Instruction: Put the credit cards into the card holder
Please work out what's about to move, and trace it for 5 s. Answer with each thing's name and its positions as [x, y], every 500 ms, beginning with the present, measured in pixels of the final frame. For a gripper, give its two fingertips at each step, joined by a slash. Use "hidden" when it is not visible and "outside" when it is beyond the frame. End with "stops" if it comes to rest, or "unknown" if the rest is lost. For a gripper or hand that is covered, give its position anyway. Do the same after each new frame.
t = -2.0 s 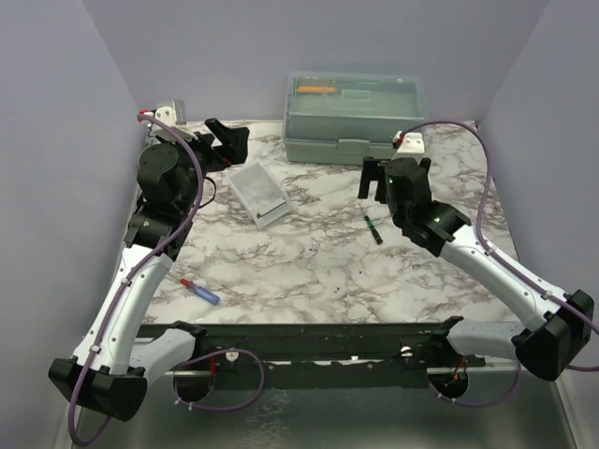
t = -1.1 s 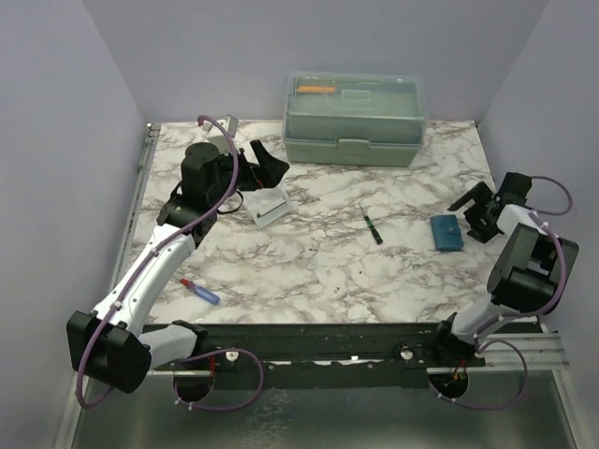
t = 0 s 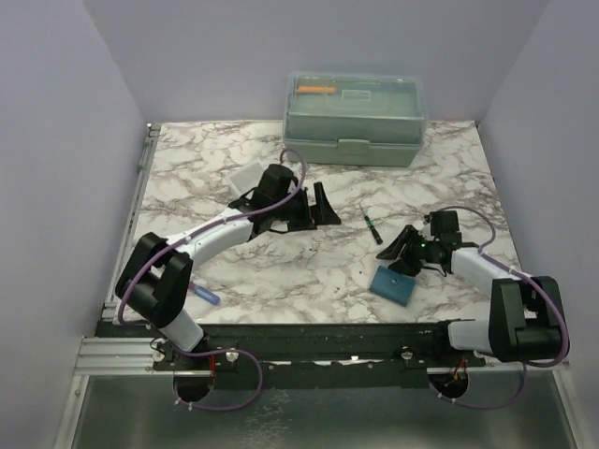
blue card holder: [392, 285] [389, 292] [388, 293] [377, 286] [366, 278] [365, 276] [367, 275] [367, 275] [354, 272] stops
robot's left gripper: [317, 225]/[339, 220] [352, 280]/[371, 277] [364, 288]/[372, 286] [361, 262]/[367, 260] [326, 240]/[346, 238] [357, 271]/[359, 270] [359, 269]/[359, 269] [354, 267]/[354, 267] [335, 260]/[352, 257] [326, 266]/[351, 262] [325, 265]/[345, 262]
robot's right gripper: [378, 257]/[387, 266] [390, 245]/[406, 262] [394, 274]/[408, 287] [375, 288]/[381, 297] [351, 252]/[366, 263] [363, 266]/[380, 270] [370, 270]/[382, 271] [383, 270]/[383, 270] [366, 258]/[366, 258] stops

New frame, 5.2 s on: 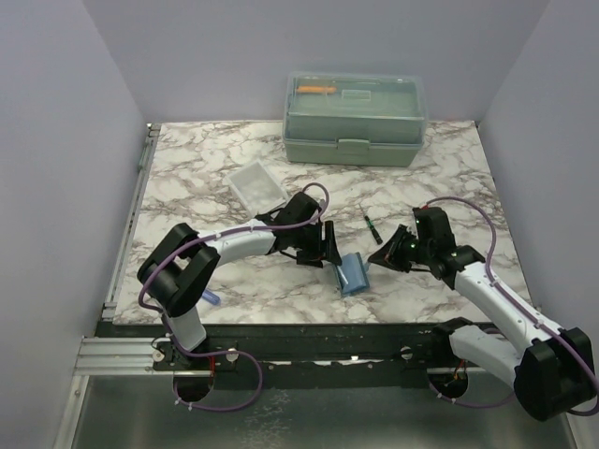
blue card holder: [352, 274] [343, 277] [340, 279] [339, 281] [339, 281] [339, 282] stops
robot's left gripper: [323, 264]/[340, 262] [316, 267]/[326, 266] [314, 270]/[322, 269] [313, 273]/[319, 272] [313, 273]/[319, 272] [313, 273]/[319, 272] [313, 273]/[318, 272] [309, 271]/[326, 268] [326, 252]/[333, 251] [329, 276]/[331, 275] [329, 276]/[331, 275]
robot's right gripper: [371, 259]/[371, 259] [375, 255]/[377, 256] [352, 256]/[367, 260] [347, 274]/[358, 278] [332, 278]/[344, 281] [335, 268]/[351, 272] [339, 274]/[355, 278] [323, 277]/[337, 281] [322, 277]/[335, 281] [332, 275]/[349, 279] [339, 273]/[358, 276]

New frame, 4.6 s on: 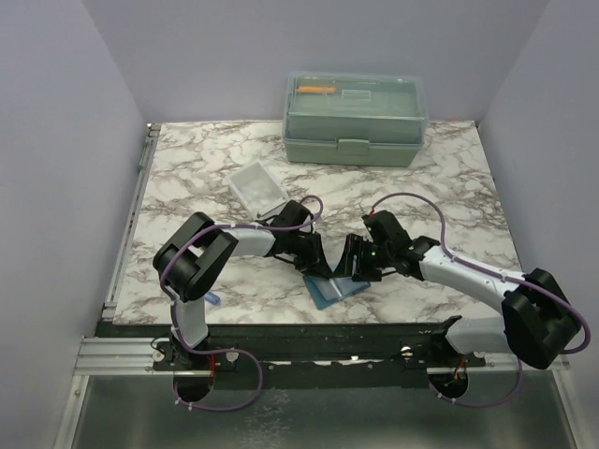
blue card holder: [336, 285] [336, 285] [336, 285] [336, 285] [336, 285] [336, 285] [335, 285] [330, 285] [322, 286] stops
robot's left gripper: [329, 276]/[331, 275] [329, 276]/[331, 275] [329, 276]/[331, 275] [329, 276]/[330, 275] [329, 276]/[330, 275] [329, 276]/[330, 276] [328, 276]/[329, 276] [327, 276]/[328, 275] [314, 277]/[318, 275] [308, 279]/[313, 276] [298, 282]/[303, 279]
robot's right gripper: [334, 275]/[351, 278] [339, 273]/[358, 276] [334, 272]/[355, 275] [338, 271]/[358, 274] [336, 272]/[356, 275] [338, 272]/[357, 274] [333, 273]/[351, 276] [325, 271]/[340, 274] [319, 274]/[332, 277] [308, 282]/[320, 285] [304, 283]/[317, 285]

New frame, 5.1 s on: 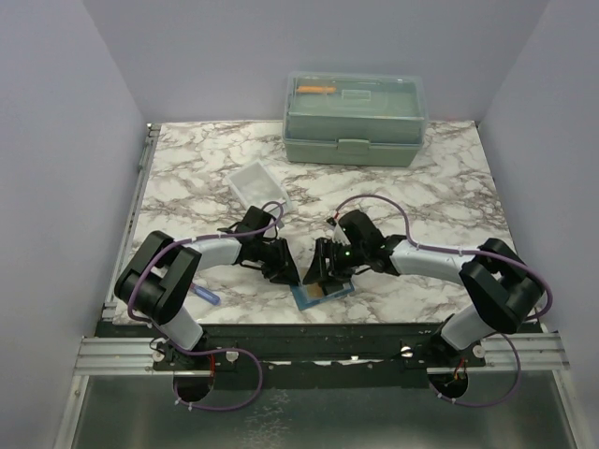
blue card holder: [321, 289] [322, 289] [327, 287] [327, 285] [327, 285] [327, 285] stops
robot's left gripper: [299, 282]/[303, 279] [299, 282]/[303, 280] [298, 283]/[302, 281] [297, 283]/[302, 280] [299, 264]/[306, 261] [297, 265]/[303, 263] [299, 267]/[304, 265] [303, 273]/[310, 271] [306, 270]/[317, 267] [304, 270]/[321, 266] [304, 281]/[318, 278]
robot's right gripper: [304, 282]/[318, 284] [300, 285]/[319, 282] [307, 285]/[321, 283] [312, 281]/[323, 279] [313, 282]/[324, 281] [313, 282]/[324, 281] [313, 282]/[324, 281] [311, 282]/[325, 281] [321, 284]/[340, 282] [339, 273]/[357, 271] [344, 271]/[360, 271]

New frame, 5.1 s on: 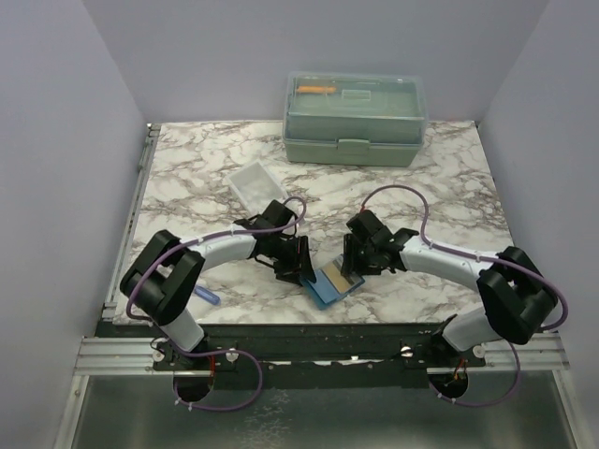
blue card holder: [332, 283] [337, 273] stops
white plastic tray: [260, 194] [260, 194] [260, 194] [260, 194] [260, 194] [261, 194] [262, 197] [263, 199] [265, 202] [266, 205] [267, 208]
robot's left gripper: [304, 283]/[316, 280] [313, 257]/[321, 255] [283, 220]/[310, 220] [264, 188]/[292, 191] [265, 195]/[292, 198] [269, 206]/[295, 208] [273, 208]/[295, 209] [277, 208]/[293, 209] [281, 209]/[290, 209] [282, 207]/[287, 208] [282, 207]/[283, 207]

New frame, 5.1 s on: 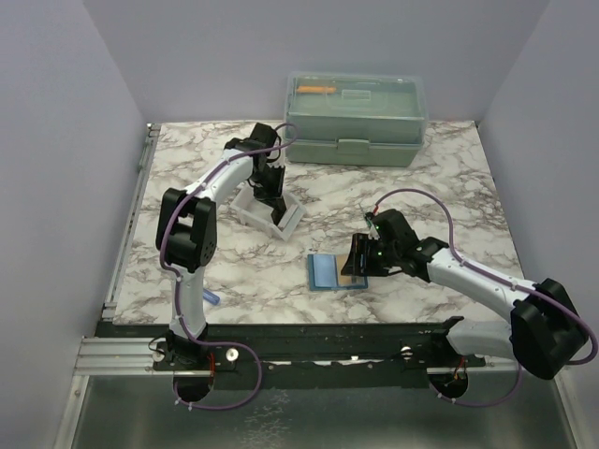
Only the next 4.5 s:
black credit card: [279, 211] [278, 185] [316, 268] [327, 266] [323, 275] [324, 275] [327, 272] [330, 269] stops
robot's left gripper: [281, 208]/[281, 208] [282, 174]/[282, 174] [318, 263]/[318, 263] [328, 261]/[328, 261] [325, 270]/[325, 270] [326, 272]/[326, 272] [327, 267]/[327, 267] [331, 264]/[331, 264] stops

